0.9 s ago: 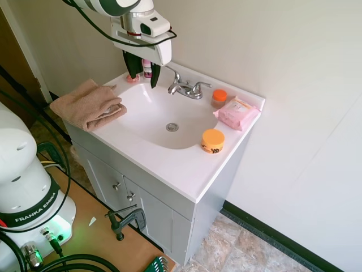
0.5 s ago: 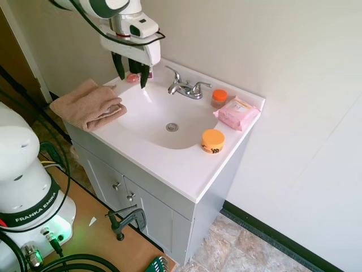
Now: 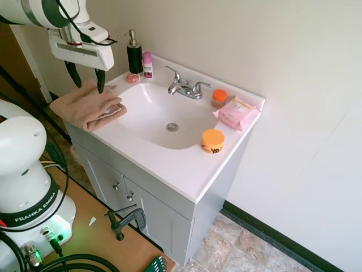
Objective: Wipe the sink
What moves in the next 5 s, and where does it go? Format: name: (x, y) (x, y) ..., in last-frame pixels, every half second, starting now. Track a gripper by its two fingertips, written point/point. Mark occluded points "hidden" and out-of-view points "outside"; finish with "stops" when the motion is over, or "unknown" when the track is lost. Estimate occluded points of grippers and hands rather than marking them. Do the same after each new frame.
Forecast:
brown towel: (89, 105) (89, 106) (90, 106) (91, 106) (94, 106) (103, 105) (121, 110) (134, 120) (146, 128) (163, 135) (175, 136)
gripper: (102, 90)/(82, 84) (95, 102)/(77, 96) (97, 106)/(80, 100) (99, 105)/(84, 101) (97, 104)/(89, 101) (104, 100)/(101, 99) (120, 103)/(117, 101) (134, 122)/(131, 120) (145, 129)/(141, 129) (166, 138)/(162, 137) (178, 133)/(175, 133)

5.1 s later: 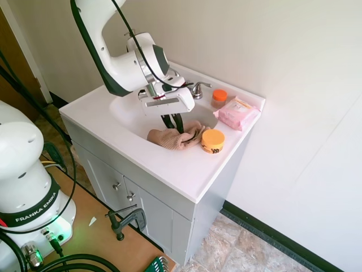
brown towel: (178, 136) (184, 134) (188, 130) (183, 127) (168, 123) (153, 119) (144, 114) (134, 109) (116, 101) (102, 101) (93, 102)
gripper: (181, 132)/(177, 132) (187, 133)/(183, 134) (191, 129)/(187, 130) (182, 127)/(179, 127) (166, 123)/(163, 122) (151, 118)/(148, 116) (143, 111)/(140, 110) (133, 105)/(131, 103) (113, 93)/(110, 91) (97, 93)/(93, 91) (90, 92)/(86, 91)

